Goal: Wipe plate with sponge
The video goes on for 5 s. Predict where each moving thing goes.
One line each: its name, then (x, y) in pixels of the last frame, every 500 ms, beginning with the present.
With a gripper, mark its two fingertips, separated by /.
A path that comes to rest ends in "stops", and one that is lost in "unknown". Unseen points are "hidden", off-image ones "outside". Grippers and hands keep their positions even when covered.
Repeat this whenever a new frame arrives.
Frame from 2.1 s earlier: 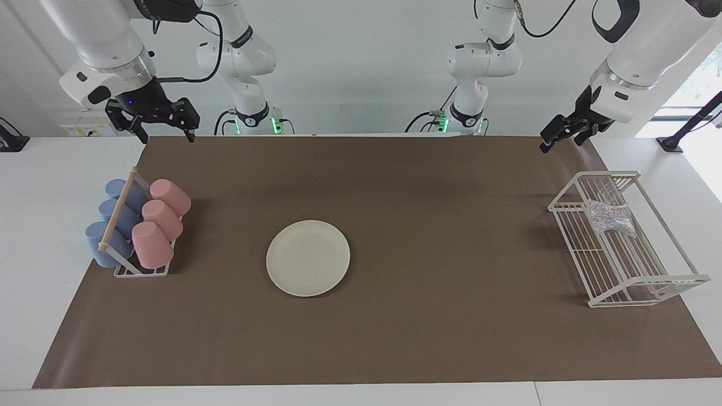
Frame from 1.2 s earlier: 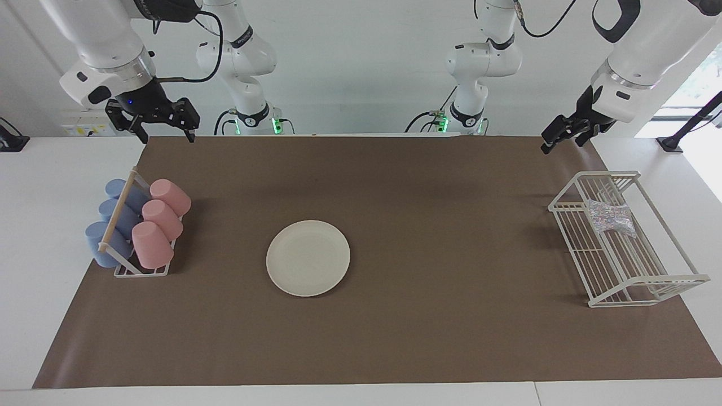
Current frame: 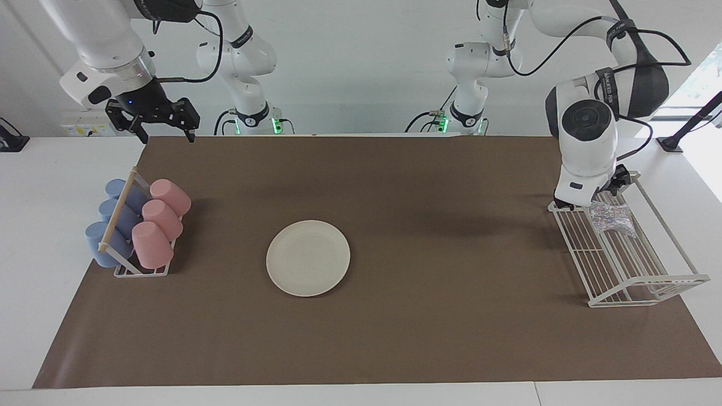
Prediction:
silver mesh sponge: (610, 218) (610, 218) (612, 218) (616, 220) (615, 216) (612, 200) (563, 170) (518, 159) (468, 150) (434, 140) (414, 136)
robot's left gripper: (574, 206)/(612, 191) (584, 227)/(622, 213) (591, 227)/(622, 216) (607, 223)/(611, 222) (611, 223)/(613, 222) (614, 202)/(616, 202) (570, 172)/(572, 172) (539, 157)/(540, 156) (479, 148)/(479, 148) (438, 139)/(438, 139) (427, 134)/(427, 135)
robot's right gripper: (148, 141)/(191, 140) (148, 141)/(191, 140) (148, 141)/(191, 140) (148, 141)/(191, 140) (148, 141)/(191, 140) (149, 140)/(193, 139) (185, 129)/(225, 133) (249, 109)/(273, 126) (327, 94)/(342, 116) (377, 98)/(388, 117) (382, 116)/(392, 135)

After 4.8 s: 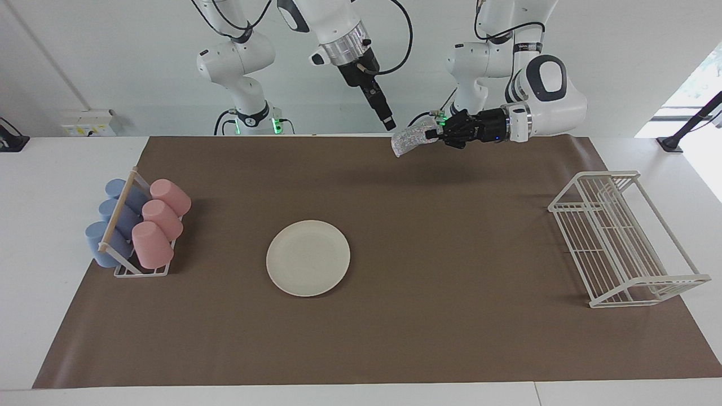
silver mesh sponge: (414, 136) (414, 135) (414, 134) (414, 134) (404, 141) (376, 157) (330, 192) (321, 230) (316, 242) (305, 247) (309, 247)
robot's left gripper: (428, 136)/(428, 137) (427, 133)/(427, 134) (427, 134)/(427, 135) (427, 133)/(427, 134) (425, 132)/(425, 133) (429, 122)/(429, 139) (434, 137)/(441, 152) (446, 156)/(461, 166) (457, 166)/(481, 170) (467, 171)/(492, 173) (474, 172)/(499, 174)
robot's right gripper: (382, 110)/(392, 128) (400, 130)/(409, 150) (406, 125)/(415, 145) (408, 131)/(414, 144) (409, 138)/(411, 140) (358, 169)/(360, 171) (330, 206)/(332, 208) (317, 234)/(319, 237) (311, 247)/(313, 249) (298, 253)/(300, 254) (318, 247)/(320, 248)

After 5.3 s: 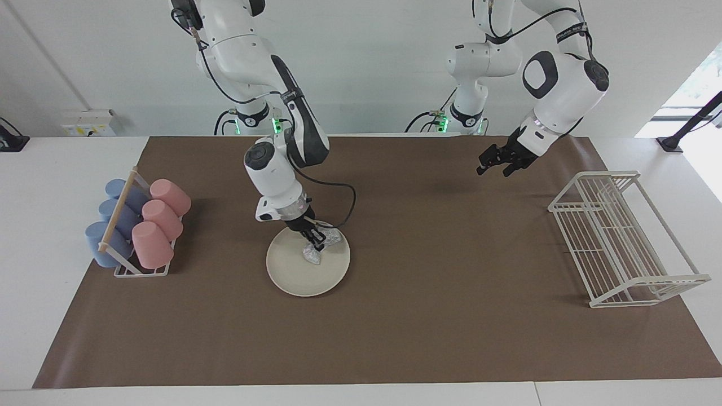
silver mesh sponge: (322, 245) (292, 255) (315, 247) (331, 238) (350, 203) (384, 148) (400, 139) stops
robot's left gripper: (480, 173)/(504, 175) (482, 174)/(506, 175) (482, 175)/(506, 176) (484, 176)/(508, 177) (471, 172)/(486, 174) (456, 139)/(461, 151) (445, 118)/(449, 138) (422, 117)/(426, 139) (411, 126)/(412, 133) (412, 128)/(412, 129) (415, 130)/(415, 130)
robot's right gripper: (318, 248)/(320, 250) (291, 258)/(293, 260) (326, 248)/(329, 249) (331, 239)/(333, 241) (367, 182)/(370, 184) (393, 140)/(394, 143) (397, 140)/(399, 142) (397, 139)/(399, 142) (397, 140)/(399, 142) (397, 139)/(399, 143) (347, 129)/(367, 149)

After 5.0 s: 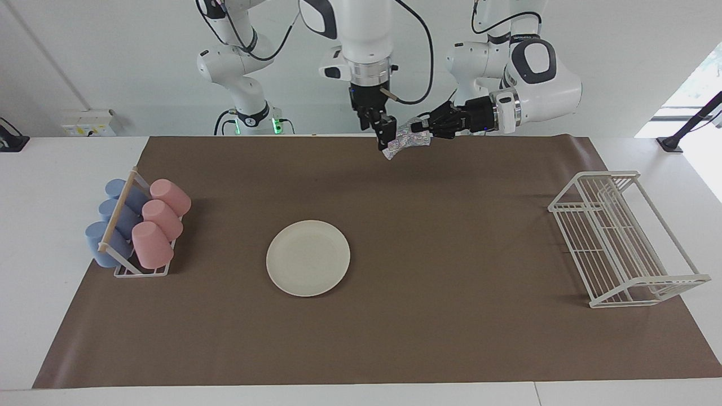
silver mesh sponge: (405, 139) (416, 153) (436, 169) (465, 176) (501, 171) (556, 169) (604, 182) (619, 204) (615, 215) stops
robot's left gripper: (415, 129)/(415, 130) (425, 144)/(425, 145) (443, 160)/(443, 160) (463, 166)/(465, 165) (507, 156)/(509, 155) (550, 158)/(552, 157) (600, 172)/(601, 171) (614, 204)/(616, 203) (604, 207)/(606, 206) (590, 214)/(611, 202) (576, 218)/(606, 199)
robot's right gripper: (356, 130)/(374, 149) (234, 127)/(268, 142) (178, 125)/(221, 129) (148, 138)/(191, 137) (140, 140)/(182, 141) stops

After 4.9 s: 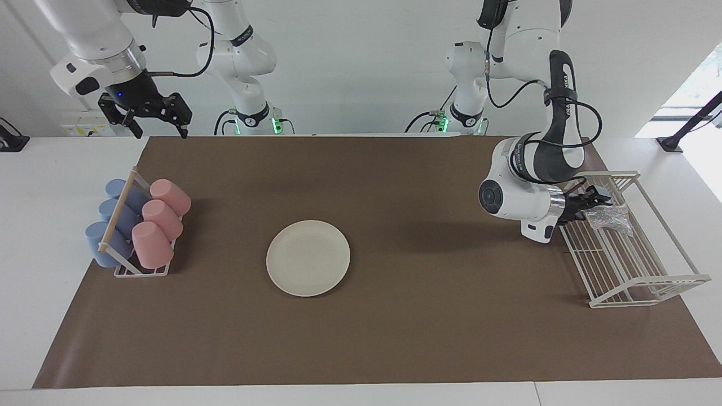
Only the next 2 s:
robot's left gripper: (583, 216)/(608, 200) (568, 208)/(601, 185) (566, 180)/(598, 161) (551, 146)/(584, 136) (537, 143)/(570, 137)

